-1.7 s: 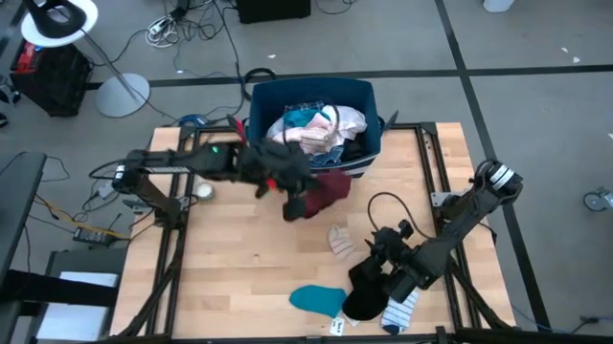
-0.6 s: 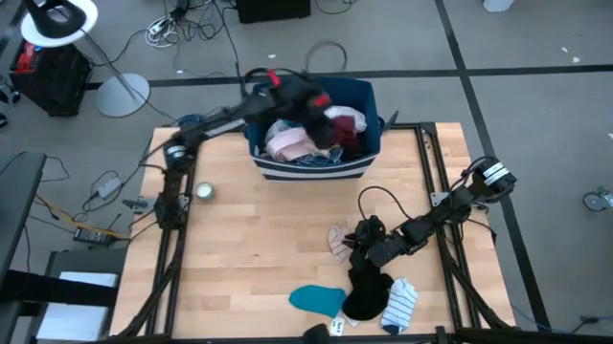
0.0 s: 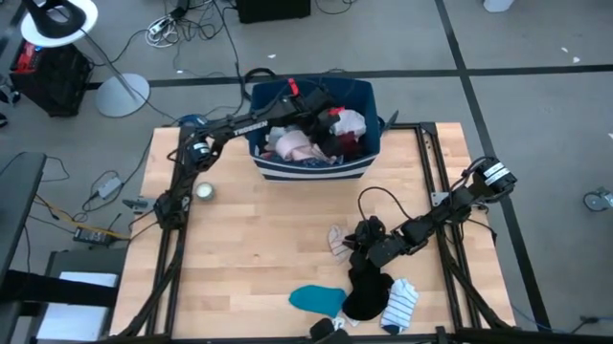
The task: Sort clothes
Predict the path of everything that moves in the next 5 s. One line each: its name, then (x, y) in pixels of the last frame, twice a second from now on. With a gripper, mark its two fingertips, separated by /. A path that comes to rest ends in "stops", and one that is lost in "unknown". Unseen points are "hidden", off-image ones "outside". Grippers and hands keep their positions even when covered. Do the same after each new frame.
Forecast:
pale pink striped sock: (341, 242) (341, 242) (341, 242) (341, 242) (341, 242) (341, 242) (340, 242) (328, 231) (298, 182) (304, 125) (298, 135)
robot's left gripper: (333, 144)/(336, 147) (325, 125)/(327, 131) (316, 145)/(316, 154) (308, 185)/(308, 193) (290, 211)/(290, 219) (284, 221)/(284, 228) (279, 223)/(279, 229) stops
robot's right gripper: (343, 243)/(345, 239) (343, 243)/(345, 239) (343, 245)/(345, 241) (341, 248)/(343, 243) (339, 246)/(341, 242) (328, 250)/(329, 244) (339, 247)/(341, 237) (330, 245)/(331, 241) (298, 178)/(298, 177) (306, 114)/(307, 113) (298, 151)/(304, 146)

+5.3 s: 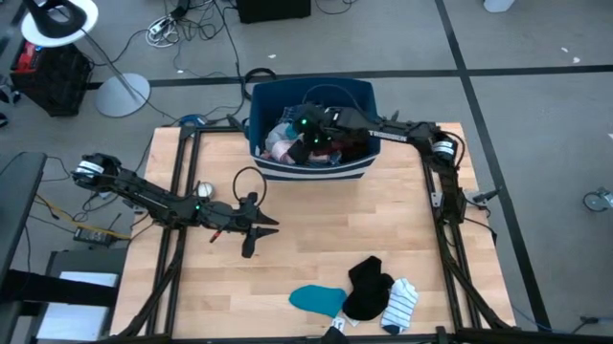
black garment with tag: (368, 290) (368, 290) (368, 290) (368, 290) (366, 286) (356, 269) (328, 236) (302, 179) (313, 133) (325, 128) (329, 132)
teal sock: (318, 300) (318, 300) (318, 300) (318, 300) (318, 300) (316, 298) (310, 291) (306, 285) stops
robot's right gripper: (296, 149)/(305, 142) (319, 133)/(327, 122) (358, 211)/(363, 197) (374, 274)/(378, 261) (374, 289)/(378, 279) (368, 263)/(369, 262) (331, 230)/(331, 229) (302, 158)/(302, 158) (318, 71)/(318, 71) (322, 121)/(323, 121) (321, 139)/(328, 132)

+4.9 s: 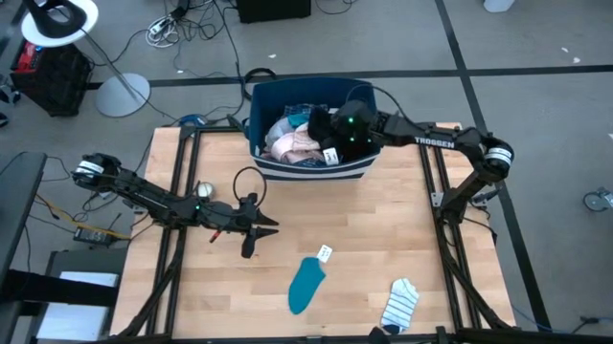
teal sock: (306, 285) (306, 285) (306, 285) (306, 285) (308, 270) (313, 247) (318, 223) (308, 162) (301, 130) stops
robot's left gripper: (279, 224)/(278, 231) (278, 224)/(278, 231) (278, 226)/(278, 233) (294, 238)/(294, 245) (312, 266)/(311, 273) (318, 267)/(318, 267) (317, 220)/(317, 220) (303, 116)/(303, 116) (301, 124)/(301, 124) (300, 137)/(303, 141) (298, 122)/(301, 127)
robot's right gripper: (322, 140)/(328, 135) (321, 116)/(329, 107) (366, 137)/(372, 125) (383, 205)/(387, 194) (368, 244)/(370, 233) (359, 246)/(362, 236) (355, 245)/(359, 234) stops

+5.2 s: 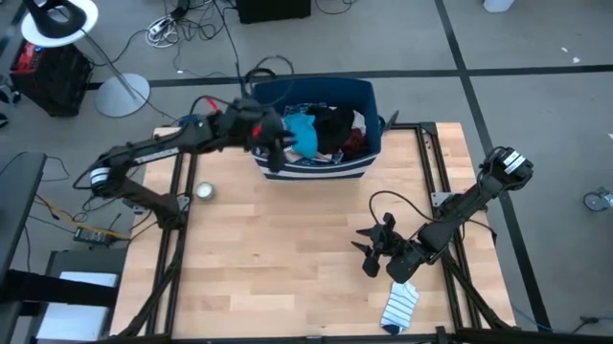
light blue striped sock: (399, 306) (399, 306) (399, 306) (394, 294) (384, 275) (355, 224) (325, 173) (302, 133) (305, 136) stops
robot's left gripper: (295, 135)/(297, 141) (285, 187)/(286, 193) (272, 206)/(273, 211) (273, 205)/(274, 210) (273, 204)/(274, 209) (274, 202)/(275, 207) (278, 205)/(280, 210) stops
robot's right gripper: (352, 242)/(356, 232) (355, 247)/(359, 237) (395, 272)/(397, 266) (404, 288)/(409, 283) (389, 260)/(389, 260) (353, 202)/(353, 201) (320, 113)/(320, 113) (297, 133)/(302, 130) (300, 135)/(309, 130) (334, 127)/(342, 119) (352, 177)/(356, 166)

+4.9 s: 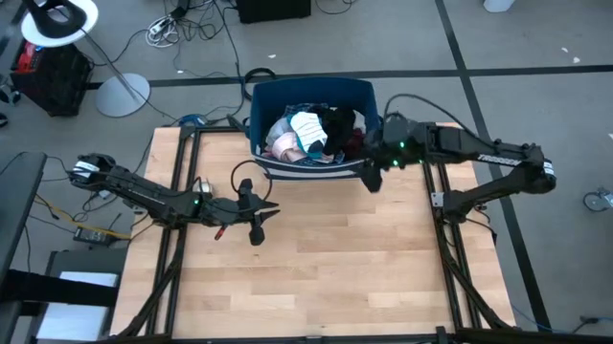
robot's left gripper: (278, 205)/(280, 210) (278, 205)/(279, 211) (272, 206)/(273, 211) (256, 199)/(257, 204) (248, 195)/(249, 200) stops
robot's right gripper: (347, 167)/(352, 156) (369, 205)/(373, 193) (364, 214)/(367, 204) (373, 216)/(373, 206) (380, 220)/(378, 208) (385, 216)/(383, 204) (385, 215)/(385, 203) (385, 218)/(384, 205) (383, 215)/(382, 202) stops

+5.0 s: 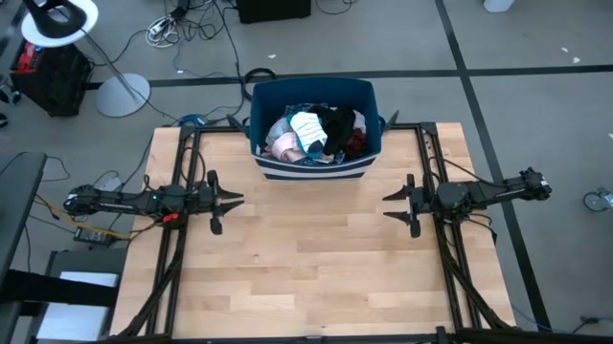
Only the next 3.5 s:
robot's right gripper: (383, 213)/(382, 200) (383, 194)/(388, 183) (381, 199)/(384, 187) stops

